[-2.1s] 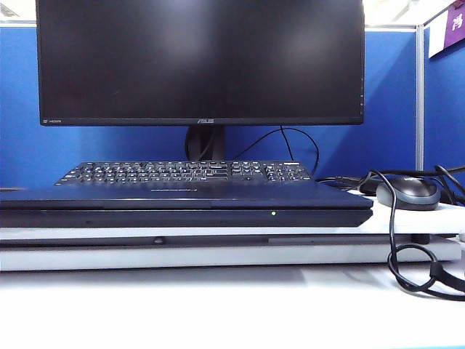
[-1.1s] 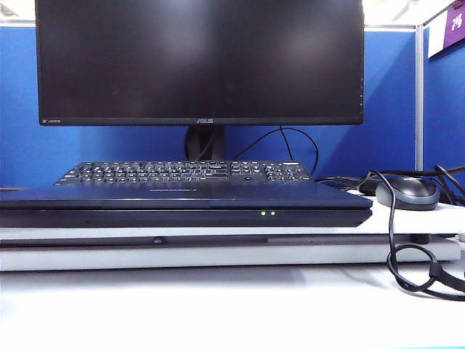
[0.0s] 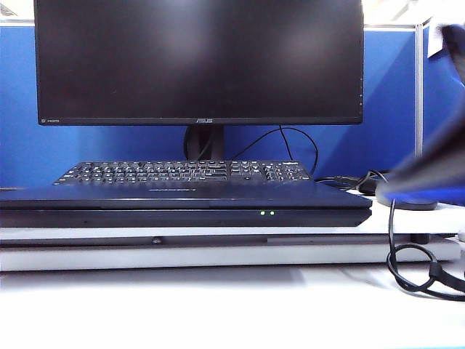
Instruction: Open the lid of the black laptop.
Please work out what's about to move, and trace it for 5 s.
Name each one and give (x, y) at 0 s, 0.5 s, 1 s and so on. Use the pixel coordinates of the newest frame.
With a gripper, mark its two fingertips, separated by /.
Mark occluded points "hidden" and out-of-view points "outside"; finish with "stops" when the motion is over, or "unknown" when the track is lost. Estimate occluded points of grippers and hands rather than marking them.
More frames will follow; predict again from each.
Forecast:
robot's left gripper: outside outside outside (42, 173)/(42, 173) (65, 203)/(65, 203) (60, 199)/(60, 199) (55, 233)/(55, 233) (72, 221)/(73, 221) (73, 218)/(73, 218) (50, 219)/(50, 219) (52, 217)/(52, 217)
robot's right gripper: (393, 185)/(393, 185) (299, 185)/(299, 185) (295, 180)/(295, 180) (304, 192)/(304, 192) (323, 196)/(323, 196) (321, 196)/(321, 196) (331, 195)/(331, 195) (334, 202)/(334, 202) (327, 206)/(327, 206) (322, 199)/(322, 199) (325, 200)/(325, 200)

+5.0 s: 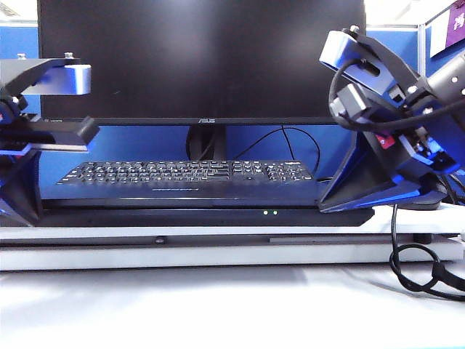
black laptop: (185, 204) (185, 204) (186, 203) (187, 203) (188, 196) (189, 192) (188, 198) stops
robot's left gripper: (52, 217)/(52, 217) (55, 216)/(55, 216) (55, 213)/(56, 213) (69, 217)/(69, 217) (82, 204)/(83, 204) (81, 139)/(81, 139) (100, 143)/(100, 143) (74, 176)/(74, 176) (61, 176)/(61, 176) (67, 183)/(67, 183) (67, 187)/(67, 187)

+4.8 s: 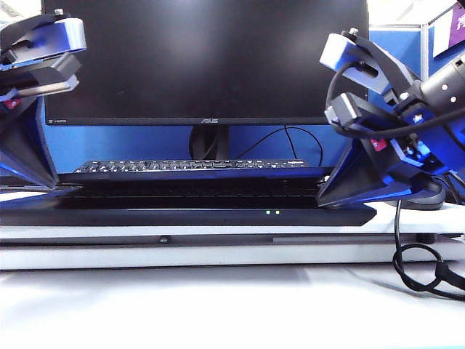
black laptop: (187, 197) (187, 196) (188, 193) (188, 184) (188, 171) (188, 156) (188, 144) (188, 135) (189, 127) (190, 124) (192, 123)
robot's left gripper: (66, 183)/(66, 183) (75, 203)/(75, 203) (76, 194)/(77, 194) (83, 181)/(83, 181) (97, 162)/(97, 162) (109, 134)/(109, 134) (110, 113)/(110, 113) (109, 86)/(109, 86) (96, 58)/(96, 58) (102, 44)/(102, 44) (125, 54)/(125, 54)
robot's right gripper: (323, 194)/(323, 194) (322, 193)/(322, 193) (320, 188)/(320, 188) (317, 178)/(317, 178) (311, 155)/(311, 155) (300, 116)/(300, 116) (298, 98)/(298, 98) (297, 69)/(297, 69) (299, 32)/(299, 32) (285, 22)/(285, 22) (295, 7)/(295, 7)

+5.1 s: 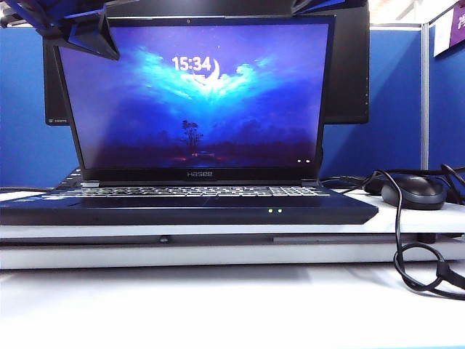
black laptop: (192, 123) (193, 123) (193, 124) (193, 124) (193, 124) (193, 126) (193, 129) (194, 131) stops
robot's left gripper: (126, 54)/(126, 54) (127, 47)/(127, 47) (128, 43)/(128, 43) (129, 42)/(129, 42) (132, 34)/(133, 34) (126, 35)/(126, 35) (130, 43)/(131, 43) (138, 50)/(138, 50) (147, 47)/(148, 47) (164, 60)/(164, 60) outside
robot's right gripper: (292, 6)/(292, 6) outside (257, 32)/(257, 32) (266, 25)/(266, 25) (273, 22)/(273, 22) (274, 33)/(274, 33) (274, 39)/(274, 39) (276, 50)/(276, 50) (289, 53)/(289, 53) (284, 48)/(284, 48) outside

